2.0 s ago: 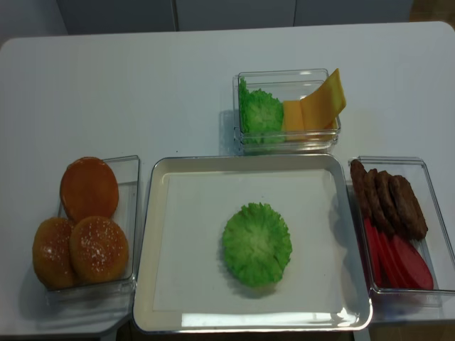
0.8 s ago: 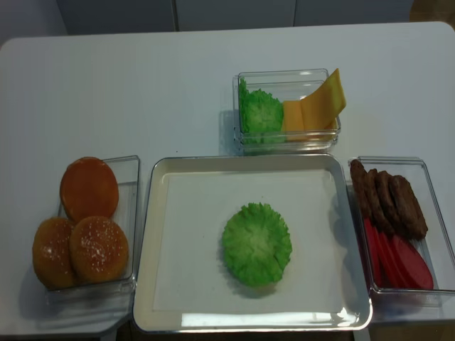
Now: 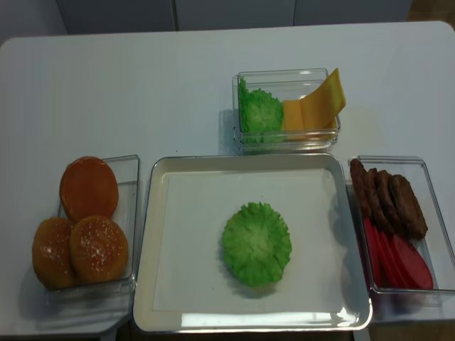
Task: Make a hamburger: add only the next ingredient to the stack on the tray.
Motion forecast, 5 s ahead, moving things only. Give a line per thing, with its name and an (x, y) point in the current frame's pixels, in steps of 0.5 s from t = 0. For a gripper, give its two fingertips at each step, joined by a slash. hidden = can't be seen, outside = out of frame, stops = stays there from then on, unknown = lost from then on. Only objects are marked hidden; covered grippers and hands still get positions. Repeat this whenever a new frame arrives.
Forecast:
red tomato slice: (373, 251) (373, 251) (373, 251) (373, 251) (373, 251) (373, 251) (374, 250) (375, 249) (381, 242) (375, 222) (318, 206)
black robot gripper: outside outside (399, 219)/(417, 217) (361, 237)/(382, 234) (363, 238)/(380, 236) (367, 239)/(376, 237) (369, 239)/(376, 238) (370, 238)/(377, 237) (376, 230)/(384, 228) (371, 207)/(379, 205) (312, 194)/(320, 191)

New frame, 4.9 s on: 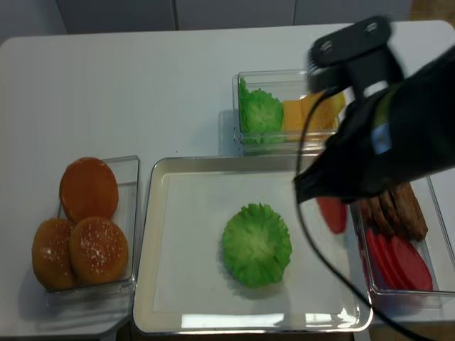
red tomato slice: (331, 202) (281, 218) (277, 221) (274, 225) (271, 231) (263, 240) (257, 247) stops
black robot gripper: (324, 189)/(332, 186) (275, 211)/(282, 207) (271, 215)/(278, 211) (264, 227)/(279, 215) (256, 244)/(282, 220) (253, 248)/(295, 215) (284, 213)/(342, 187) (401, 182)/(436, 175) (450, 249)/(454, 245) outside outside

